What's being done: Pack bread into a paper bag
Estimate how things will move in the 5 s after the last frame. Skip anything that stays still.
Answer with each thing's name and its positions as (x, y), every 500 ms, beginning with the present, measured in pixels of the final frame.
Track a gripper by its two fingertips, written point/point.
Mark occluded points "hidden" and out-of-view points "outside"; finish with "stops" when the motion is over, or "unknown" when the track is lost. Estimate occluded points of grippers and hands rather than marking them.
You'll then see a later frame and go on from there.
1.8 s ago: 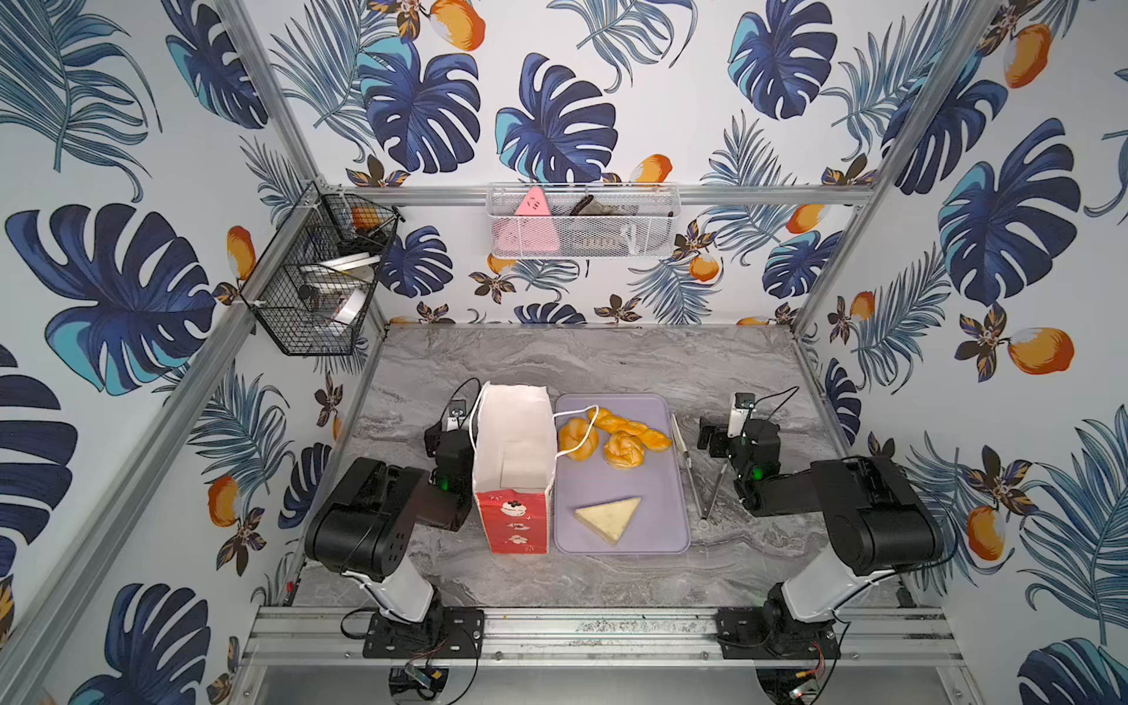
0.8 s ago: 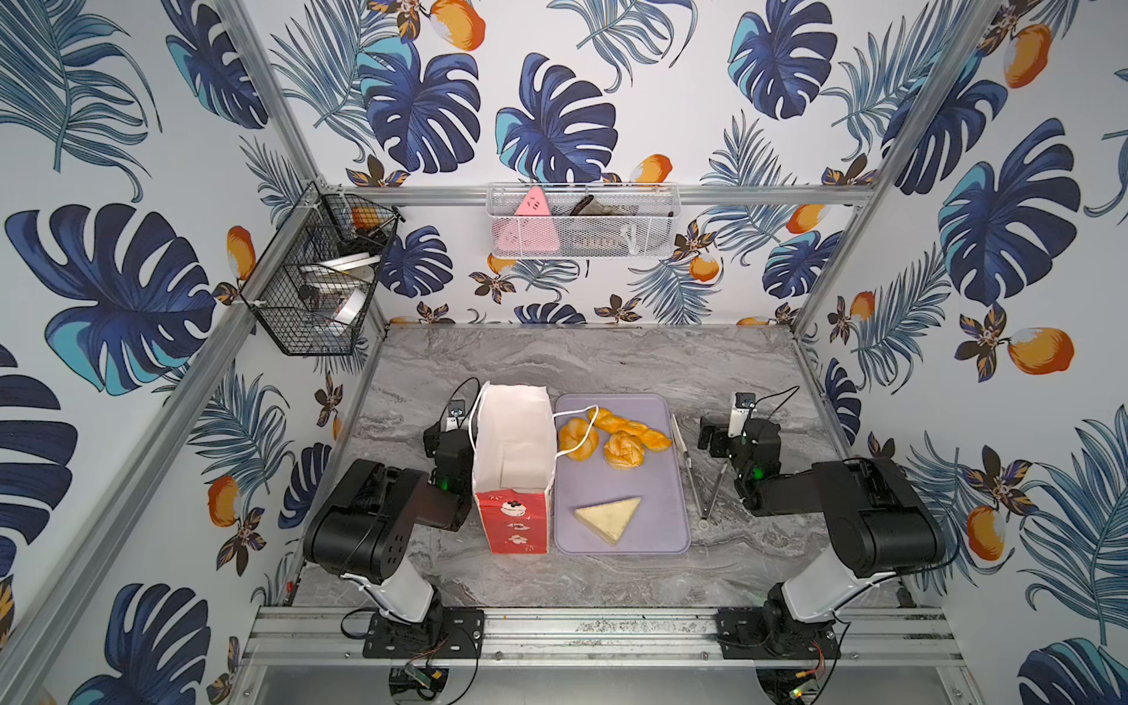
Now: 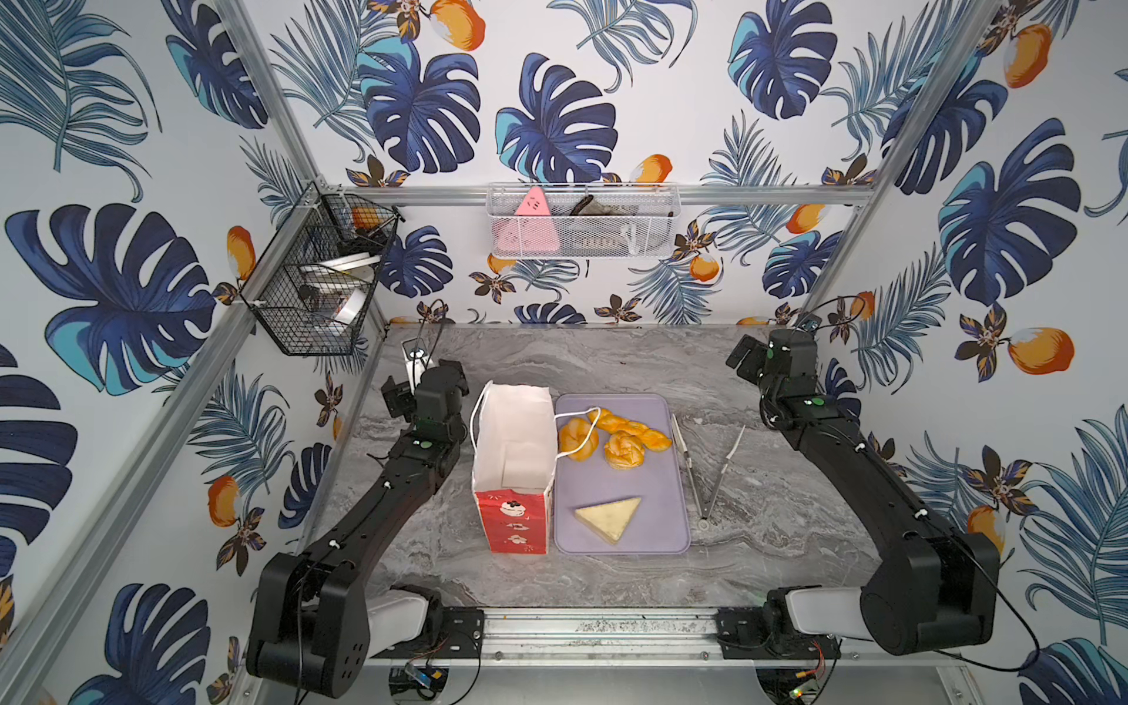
metal tongs with cream tips: (705, 464) (705, 464) (705, 464) (705, 464) (705, 464) (705, 464) (706, 464) (709, 464) (708, 465) (694, 472) (672, 512)
left gripper: (402, 405)/(458, 391) (363, 420)/(427, 404) (351, 437)/(418, 419) (360, 445)/(425, 428) stops
right gripper: (733, 372)/(775, 390) (721, 415)/(765, 435) (703, 456)/(752, 473) (688, 478)/(740, 490) (683, 477)/(736, 487) (682, 475)/(735, 483) (686, 476)/(730, 481) (696, 477)/(721, 481) (699, 479)/(715, 482) (687, 485)/(706, 485) (667, 533)/(686, 530)

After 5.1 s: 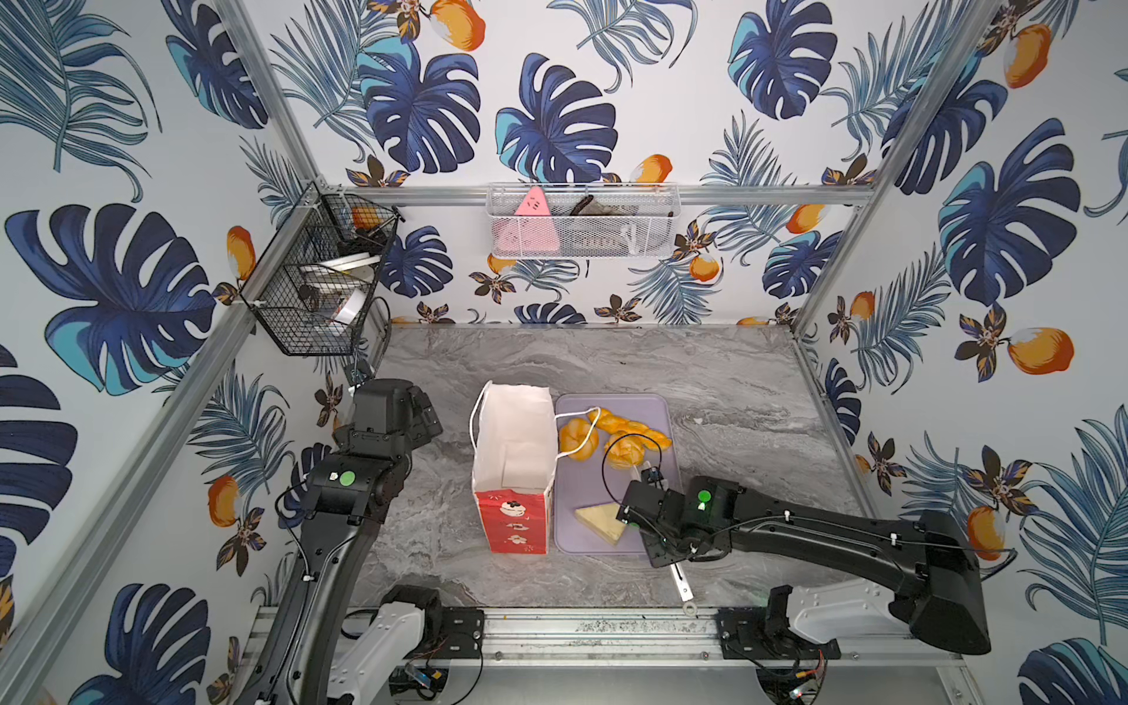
metal tongs with cream tips: (665, 525) (668, 559) (648, 568) (657, 544) (658, 525) (658, 523) (661, 523) (664, 526) (669, 536) (656, 542) (643, 550)
right gripper: (661, 550)/(680, 546) (666, 585)/(686, 582) (648, 598)/(671, 592) (655, 572)/(680, 567) (654, 552)/(682, 546) (654, 550)/(682, 545) (658, 549)/(686, 543) (661, 552)/(690, 546) (667, 559)/(694, 552) (656, 567)/(679, 560) (647, 575)/(665, 570)

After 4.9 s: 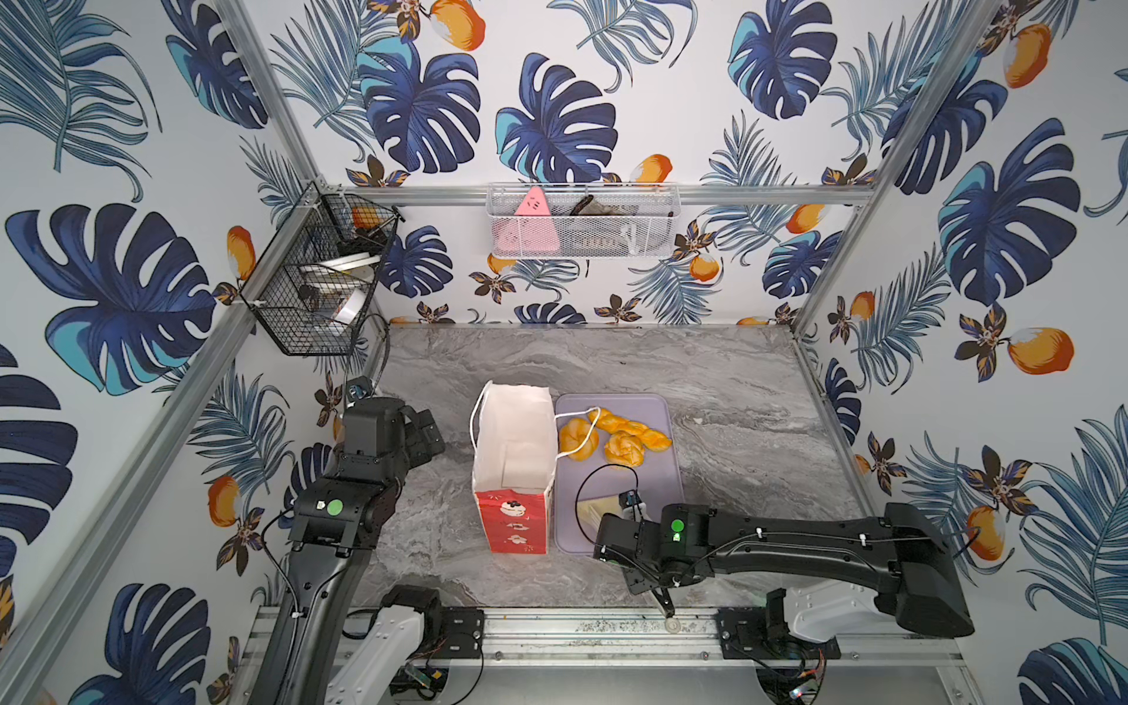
red and white paper bag: (515, 467) (515, 467) (515, 467) (515, 467) (515, 467) (515, 467) (515, 467) (514, 468) (518, 454) stops
metal tongs with cream tips: (643, 550) (643, 550) (652, 522) (663, 483) (677, 456) (645, 443) (615, 461) (598, 471) (591, 470) (620, 448) (683, 453)
triangular sandwich bread: (612, 513) (617, 506) (619, 470) (625, 418) (644, 382) (605, 371) (559, 404) (537, 424) (530, 439) (528, 449) (530, 451)
right gripper: (647, 575)/(665, 569) (647, 576)/(665, 571) (657, 551)/(674, 545) (665, 518)/(684, 513) (678, 492)/(699, 486) (651, 478)/(672, 471) (627, 494)/(646, 484) (613, 502)/(632, 491) (606, 501)/(630, 488) (629, 484)/(657, 471) (680, 488)/(709, 482)

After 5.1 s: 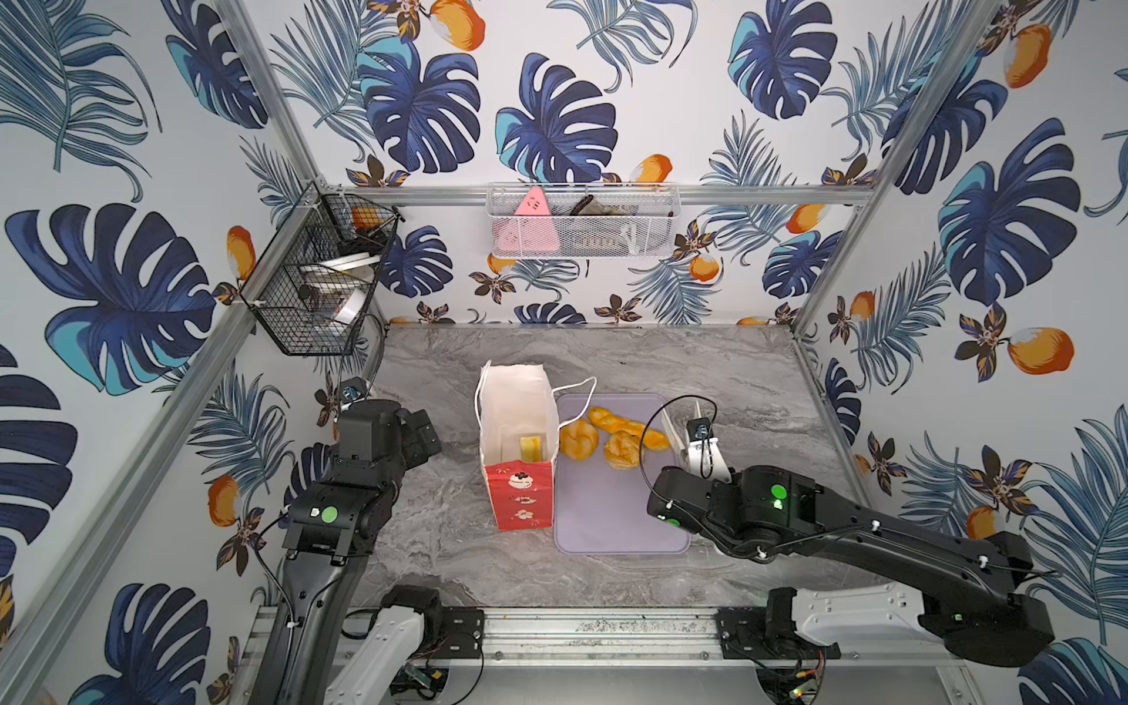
metal tongs with cream tips: (702, 462) (656, 485) (643, 469) (646, 473) (653, 452) (660, 431) (663, 381) (572, 415) (565, 442) (604, 391) (661, 419)
round swirl bun: (624, 449) (624, 449) (624, 450) (626, 449) (631, 416) (635, 384) (630, 325) (524, 370) (515, 434) hidden hidden
right gripper: (694, 495)/(724, 492) (655, 508)/(681, 503) (644, 488)/(668, 481) (649, 491)/(667, 484) (654, 475)/(672, 470) (658, 460)/(678, 456) (659, 423)/(680, 419) (581, 449)/(603, 440) (577, 468)/(602, 452) (613, 431)/(639, 418) (660, 447)/(686, 439)

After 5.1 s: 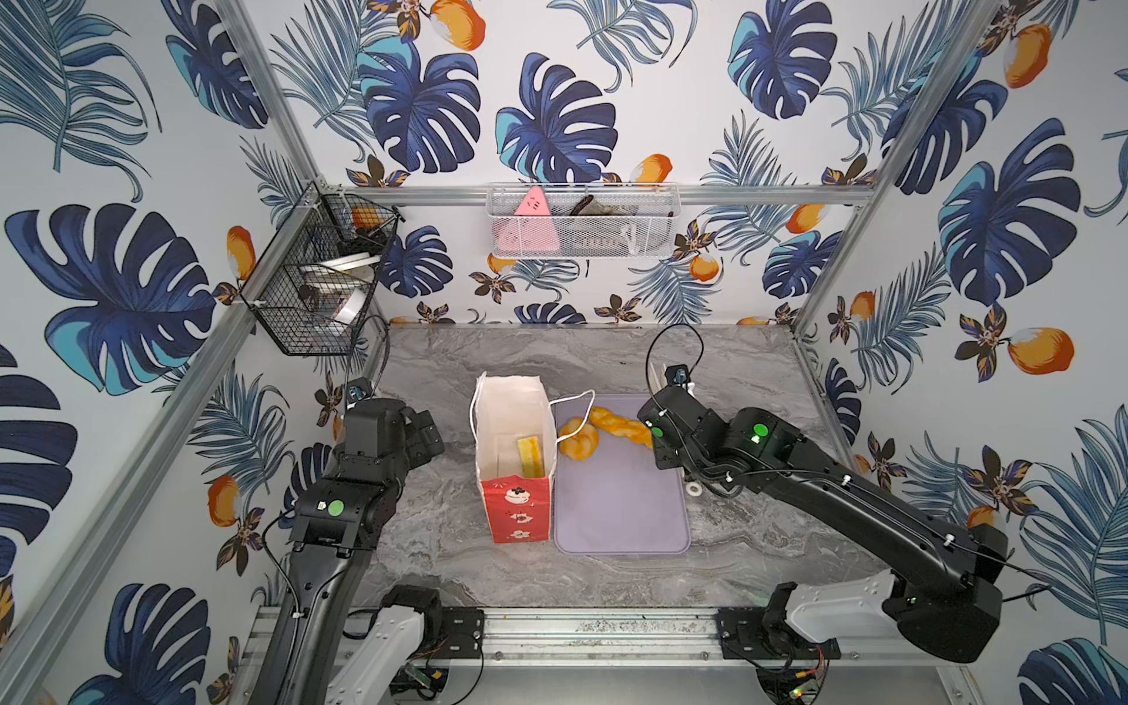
metal tongs with cream tips: (673, 428) (632, 453) (606, 453) (608, 454) (605, 455) (638, 434) (675, 416) (651, 419) (594, 429) (587, 442) (599, 419)
round knotted bun: (578, 439) (578, 439) (578, 439) (578, 438) (578, 434) (605, 396) (634, 360) (599, 363) (530, 382) (527, 425) (527, 481)
right gripper: (670, 453)/(696, 446) (630, 473)/(656, 466) (606, 472)/(630, 464) (609, 472)/(632, 465) (609, 475)/(627, 469) (642, 459)/(660, 453) (677, 447)/(698, 442) (657, 453)/(677, 445) (606, 464)/(625, 453) (601, 474)/(622, 460) (610, 456)/(636, 441)

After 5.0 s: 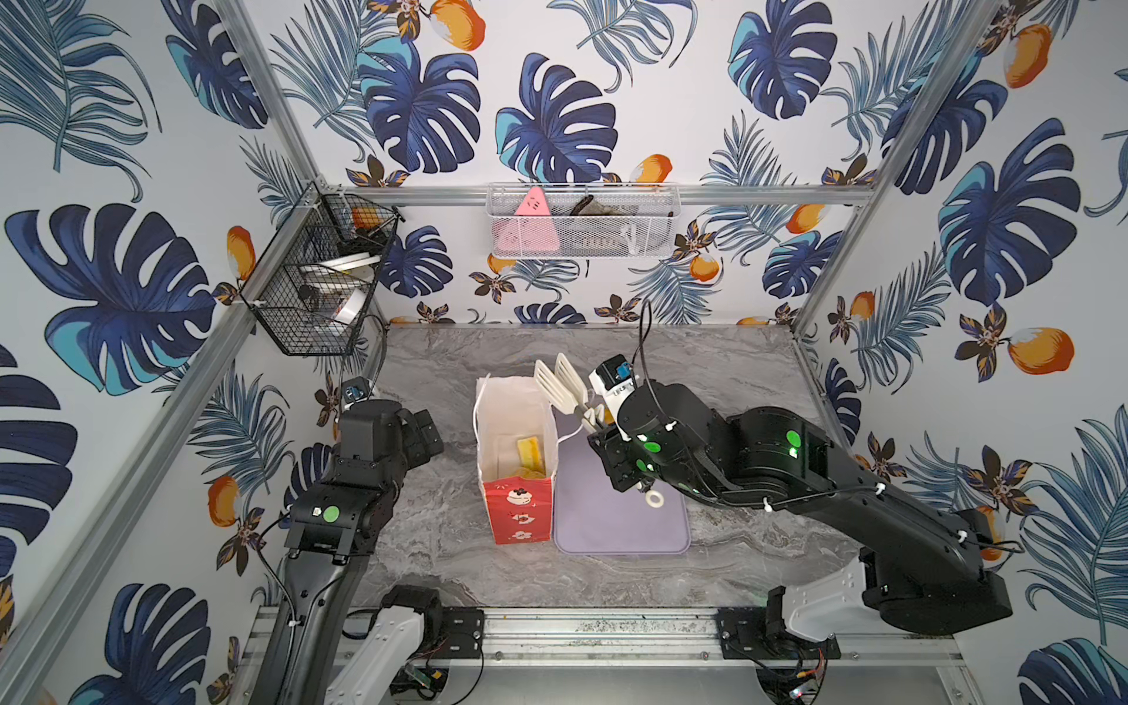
metal tongs with cream tips: (599, 419) (670, 411) (659, 436) (648, 438) (647, 444) (645, 439) (639, 453) (638, 460) (647, 426) (632, 383) (603, 370)
long twisted bread: (629, 428) (629, 428) (629, 428) (628, 428) (626, 427) (624, 429) (619, 430) (619, 428) (624, 384) (603, 327) (566, 305)
right gripper: (610, 456)/(636, 441) (670, 440)/(696, 430) (660, 454)/(683, 444) (653, 455)/(671, 443) (656, 460)/(672, 449) (654, 454)/(672, 442) (646, 467)/(663, 457) (640, 474)/(656, 467) (648, 447)/(665, 440) (634, 416)/(654, 410) (606, 409)/(628, 400)

